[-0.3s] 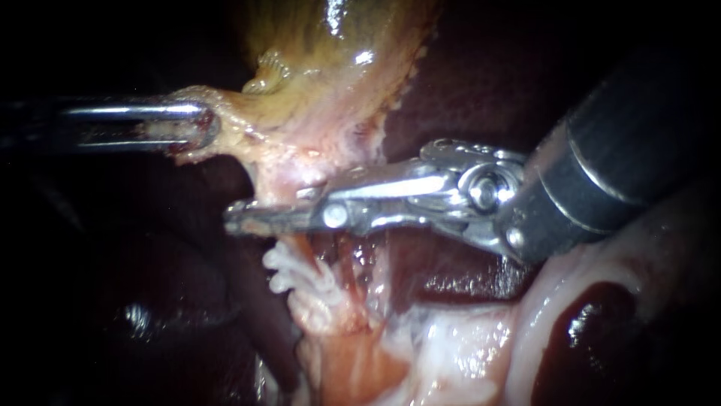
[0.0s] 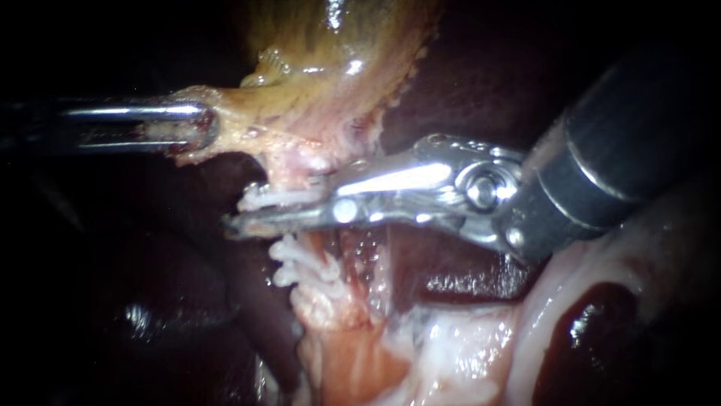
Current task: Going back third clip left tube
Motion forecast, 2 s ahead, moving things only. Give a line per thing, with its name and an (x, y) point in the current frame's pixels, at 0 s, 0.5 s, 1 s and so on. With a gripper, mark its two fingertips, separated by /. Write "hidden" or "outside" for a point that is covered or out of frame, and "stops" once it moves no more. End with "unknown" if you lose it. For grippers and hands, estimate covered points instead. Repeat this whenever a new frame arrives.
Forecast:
white surgical clip: (279, 198) (278, 194) (277, 191) (283, 193) (294, 196)
left gripper: (217, 129)/(213, 120) (217, 129)/(213, 120) (217, 130)/(213, 121) (229, 133)/(224, 124) (246, 136)/(241, 127)
right gripper: (226, 221)/(229, 233) (280, 200)/(273, 245) (349, 188)/(343, 257) (412, 189)/(417, 265) (425, 189)/(430, 265)

